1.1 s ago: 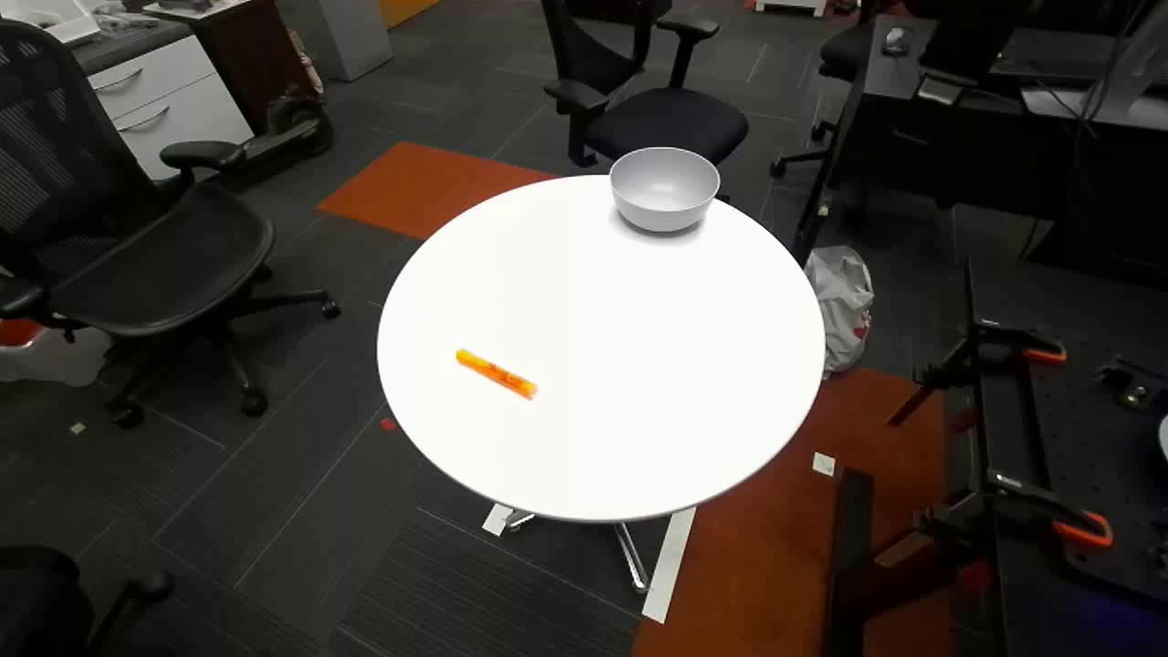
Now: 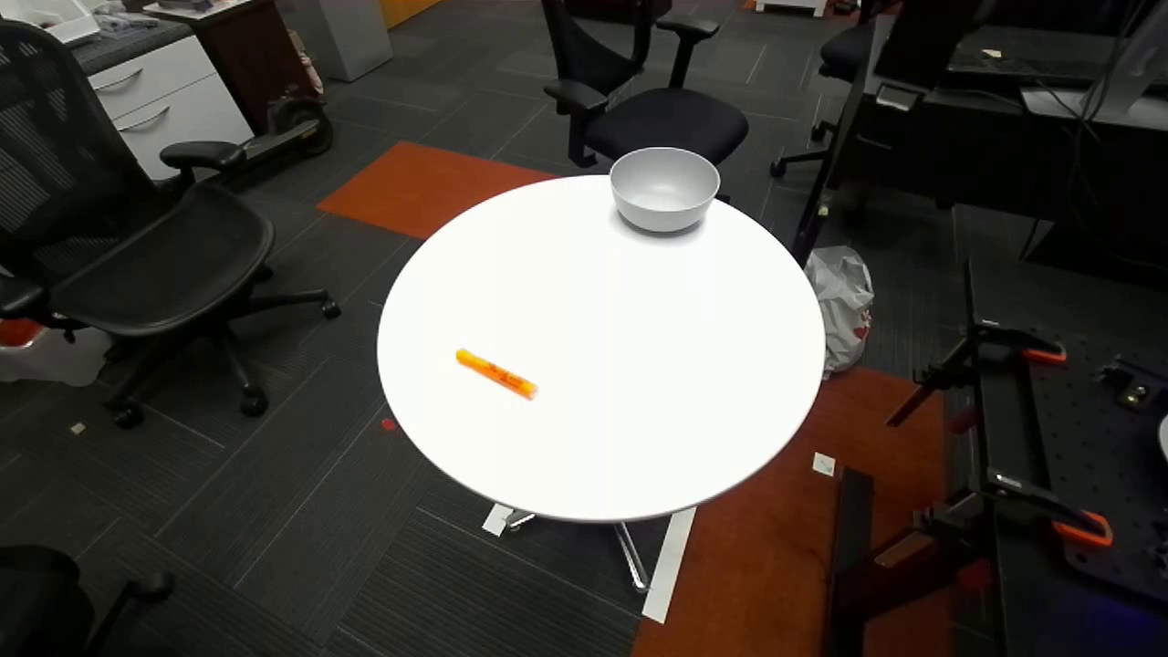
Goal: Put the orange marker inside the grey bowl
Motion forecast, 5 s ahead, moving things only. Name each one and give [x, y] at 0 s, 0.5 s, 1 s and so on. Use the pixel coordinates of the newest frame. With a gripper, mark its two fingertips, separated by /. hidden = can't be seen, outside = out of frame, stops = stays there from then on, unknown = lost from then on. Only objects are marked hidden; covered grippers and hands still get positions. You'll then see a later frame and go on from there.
gripper: [924, 63]/[880, 133] [772, 106]/[733, 180] [655, 194]/[624, 261] [595, 262]/[563, 331] [549, 261]/[508, 326] [553, 295]/[515, 355] [536, 334]/[502, 397] [514, 332]/[479, 393] [518, 326]/[485, 385] [527, 319]/[498, 376] [534, 327]/[508, 385]

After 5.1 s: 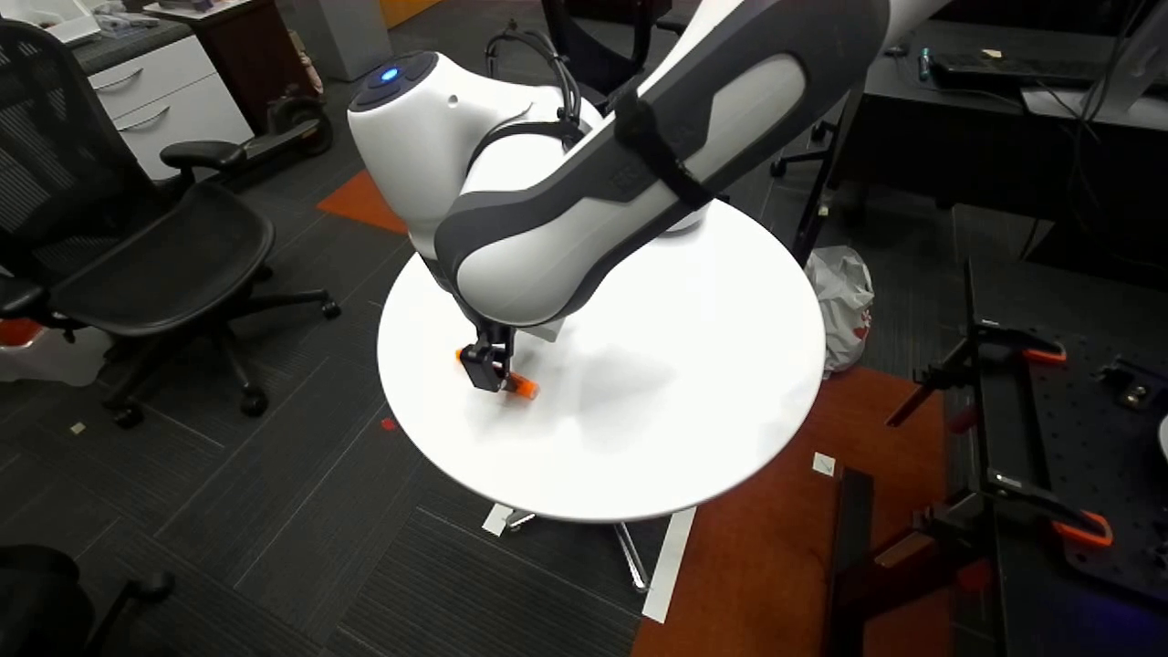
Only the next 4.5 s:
orange marker: [496, 374] [505, 364] [522, 310] [543, 236] [587, 159] [637, 109] [663, 107] [675, 125] [675, 155] [658, 184]
gripper: [535, 329]/[509, 386] [531, 353]/[519, 380] [520, 344]/[514, 356] [529, 253]/[519, 264] [597, 166]/[583, 172] [649, 118]/[634, 119] [673, 116]/[658, 115] [683, 139]/[669, 139] [681, 170]/[668, 170] [681, 176]/[655, 176]

